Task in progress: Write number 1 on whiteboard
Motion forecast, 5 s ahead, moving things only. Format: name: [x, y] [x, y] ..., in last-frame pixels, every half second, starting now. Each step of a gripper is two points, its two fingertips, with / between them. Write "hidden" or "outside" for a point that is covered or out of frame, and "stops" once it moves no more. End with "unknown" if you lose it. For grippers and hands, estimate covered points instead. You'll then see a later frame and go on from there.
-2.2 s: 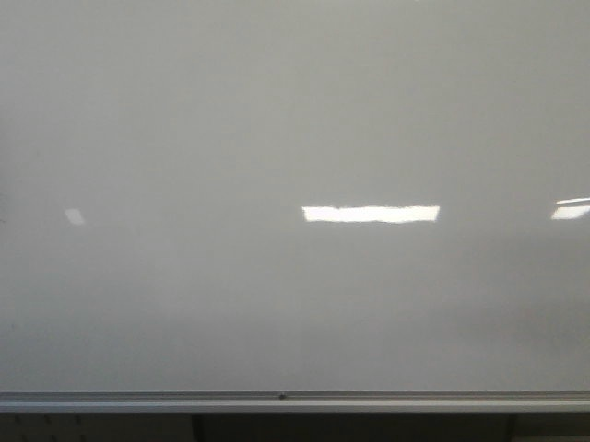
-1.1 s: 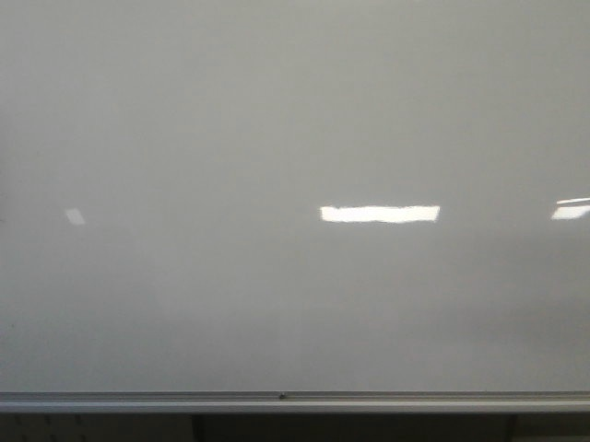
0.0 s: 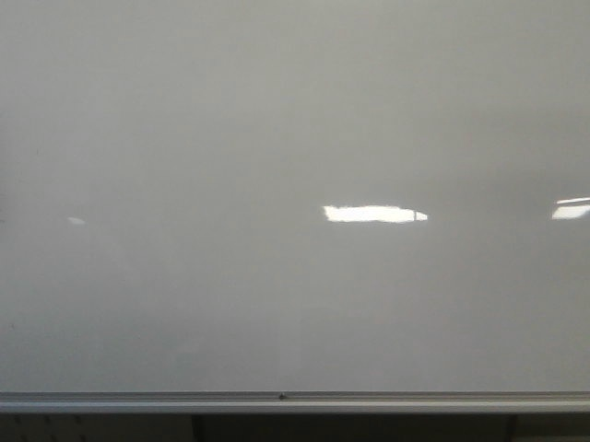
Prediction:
robot's left gripper: outside outside outside outside outside outside outside outside [39, 256]/[38, 263] [69, 255]/[60, 260] [74, 251]/[64, 255]

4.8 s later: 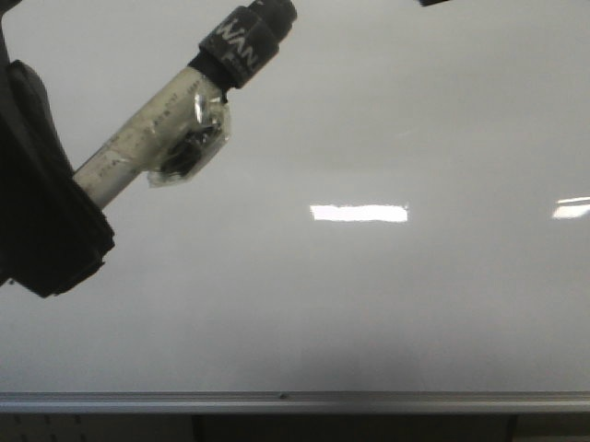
white marker with black taped end: [147, 136] [149, 134] [144, 135] [147, 135] [319, 134] [483, 38] [459, 20] [415, 42] [420, 42] [417, 52] [411, 111]
robot's left gripper: [72, 253]/[62, 257] [74, 250]/[65, 254] [71, 250]/[60, 254] [74, 247]/[63, 252] [143, 150]/[110, 132] [160, 81]/[159, 80] outside outside stops
robot's right gripper: outside outside/[302, 52] outside/[262, 42] outside/[266, 47] [383, 16]/[403, 44] outside outside outside outside outside [450, 49]/[471, 54]

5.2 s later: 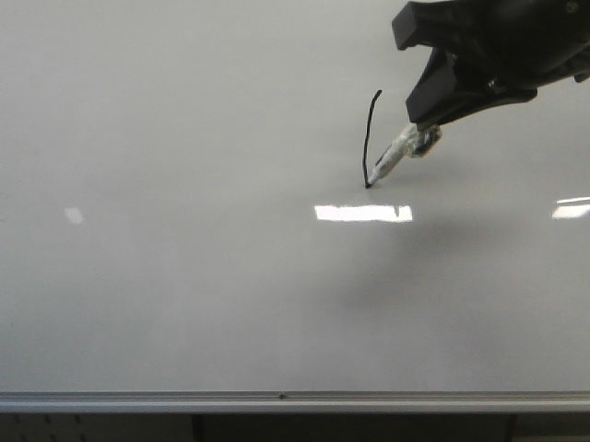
white marker with black taped end: [409, 139] [414, 102] [415, 11] [232, 4] [186, 4] [193, 2] [127, 14] [59, 26] [1, 37] hidden hidden
robot's left gripper: outside outside outside outside/[278, 3] [264, 31]/[319, 48] [294, 8]/[308, 10] [294, 9]/[306, 12] [220, 28]/[229, 32] outside outside outside
robot's right gripper: [450, 79]/[471, 84] outside outside outside outside outside outside outside outside outside outside

